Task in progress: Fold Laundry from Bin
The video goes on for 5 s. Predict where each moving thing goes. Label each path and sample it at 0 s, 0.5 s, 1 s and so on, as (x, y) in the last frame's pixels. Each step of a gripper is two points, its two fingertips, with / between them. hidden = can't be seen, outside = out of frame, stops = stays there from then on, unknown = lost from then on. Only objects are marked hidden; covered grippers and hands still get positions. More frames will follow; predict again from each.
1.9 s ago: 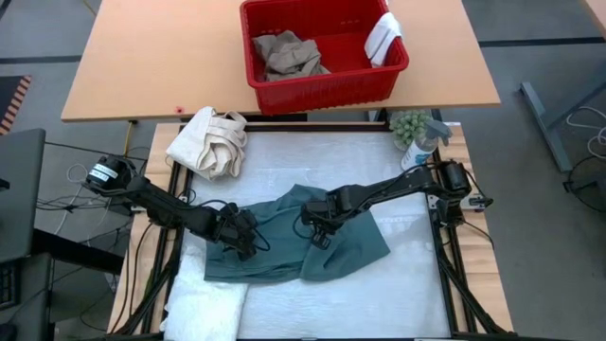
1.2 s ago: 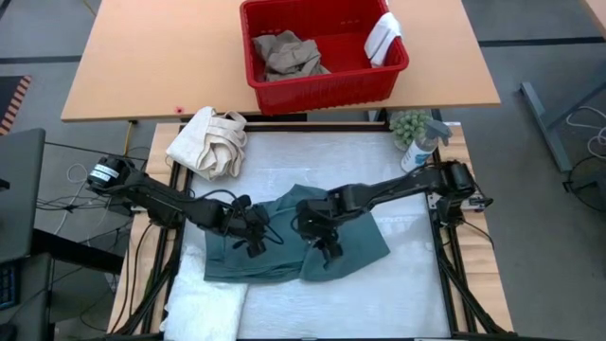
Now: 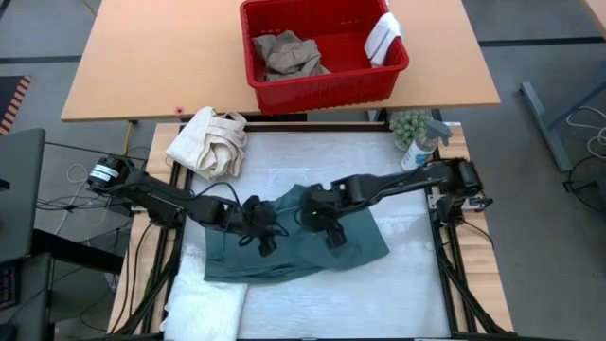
robot's left gripper: (278, 223)/(281, 231) (304, 208)/(305, 215) (316, 206)/(313, 209) (323, 206)/(319, 209) (328, 208)/(323, 211) (333, 211)/(326, 214) (332, 215)/(331, 216) (328, 209)/(328, 209) (324, 186)/(324, 186) (309, 185)/(309, 185) (283, 194)/(283, 194)
robot's right gripper: (312, 224)/(312, 224) (334, 215)/(333, 214) (337, 218)/(336, 218) (337, 218)/(336, 217) (336, 217)/(336, 217) (332, 213)/(331, 213) (333, 214)/(332, 214) (347, 202)/(346, 196) (348, 202)/(352, 193) (349, 208)/(352, 200) (346, 209)/(350, 201)

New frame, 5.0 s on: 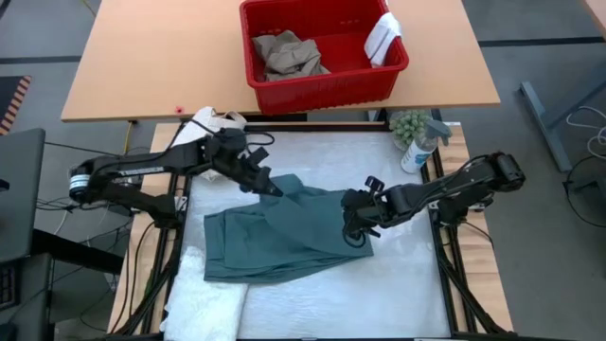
robot's left gripper: (283, 194)/(283, 194) (271, 200)/(271, 200) (264, 211)/(264, 211) (259, 223)/(259, 223) (246, 239)/(246, 239) (231, 243)/(232, 243) (232, 248)/(242, 247) (244, 224)/(251, 229) (238, 224)/(244, 231) (237, 231)/(243, 239) (244, 231)/(244, 232)
robot's right gripper: (346, 209)/(350, 201) (343, 213)/(346, 207) (341, 217)/(343, 212) (338, 223)/(340, 218) stops

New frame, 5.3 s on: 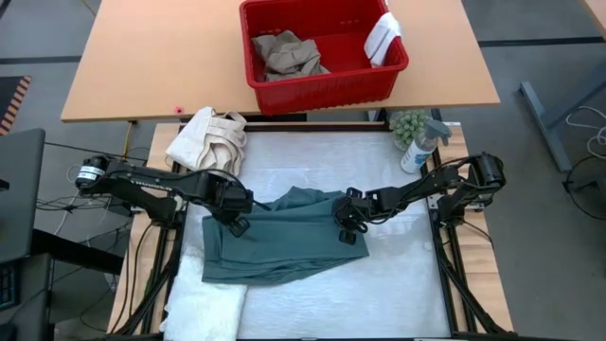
robot's left gripper: (229, 218)/(229, 218) (225, 215)/(227, 217) (238, 245)/(239, 253) (240, 256)/(240, 264) (238, 255)/(239, 263) (241, 250)/(242, 257) (250, 247)/(249, 261) (254, 249)/(252, 263) (250, 249)/(248, 261) (240, 254)/(240, 255) (234, 264)/(234, 264)

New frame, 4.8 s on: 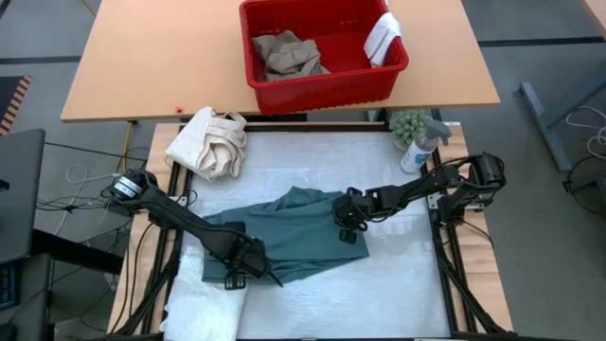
robot's left gripper: (238, 259)/(238, 259) (240, 270)/(240, 271) (232, 272)/(232, 281) (232, 257)/(235, 274) (237, 214)/(245, 228) (234, 212)/(238, 227) (233, 218)/(236, 232) (235, 222)/(235, 226) (235, 222)/(235, 222) (228, 219)/(228, 219) (233, 220)/(234, 223)

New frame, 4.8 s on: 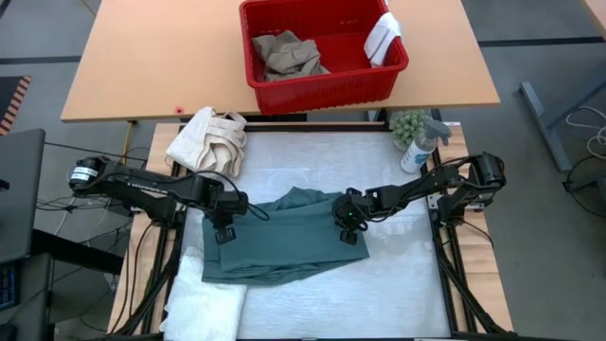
dark green pants: (283, 239) (283, 239) (283, 239) (283, 239) (283, 239) (283, 239) (283, 239) (284, 239) (295, 236) (321, 230) (334, 224)
robot's left gripper: (229, 221)/(229, 222) (271, 205)/(274, 213) (294, 214)/(298, 222) (300, 213)/(303, 222) (298, 209)/(302, 221) (298, 206)/(303, 218) (298, 203)/(303, 215) (297, 203)/(302, 215) (300, 204)/(305, 216) (310, 199)/(315, 211) (312, 204)/(315, 216)
robot's right gripper: (338, 226)/(338, 221) (337, 226)/(337, 221) (332, 221)/(333, 215) (356, 222)/(365, 213) (351, 214)/(363, 208) (350, 214)/(361, 208) (346, 218)/(357, 213) (345, 223)/(352, 220) (356, 222)/(357, 222) (396, 208)/(396, 208) (389, 202)/(389, 201)

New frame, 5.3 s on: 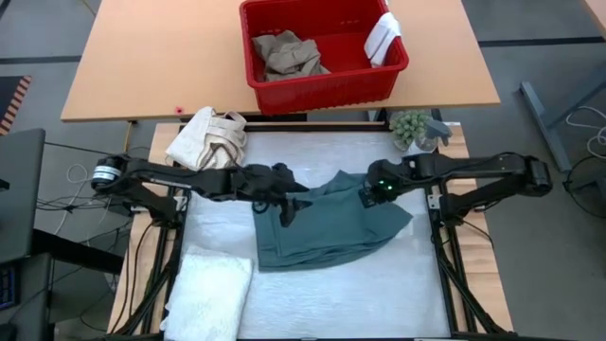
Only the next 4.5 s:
dark green pants: (329, 224) (313, 227) (297, 230) (287, 232) stops
robot's left gripper: (309, 191)/(312, 203) (286, 177)/(290, 190) (273, 170)/(278, 183) (258, 158)/(264, 171) (251, 155)/(257, 169) (250, 156)/(256, 170) (249, 186)/(253, 198) stops
robot's right gripper: (370, 198)/(371, 198) (334, 194)/(335, 193) (298, 209)/(299, 209) (277, 226)/(278, 225) (263, 226)/(264, 225) (255, 241)/(258, 228) (273, 218)/(276, 204) (274, 210)/(276, 198) (276, 207)/(276, 206) (275, 210)/(275, 209)

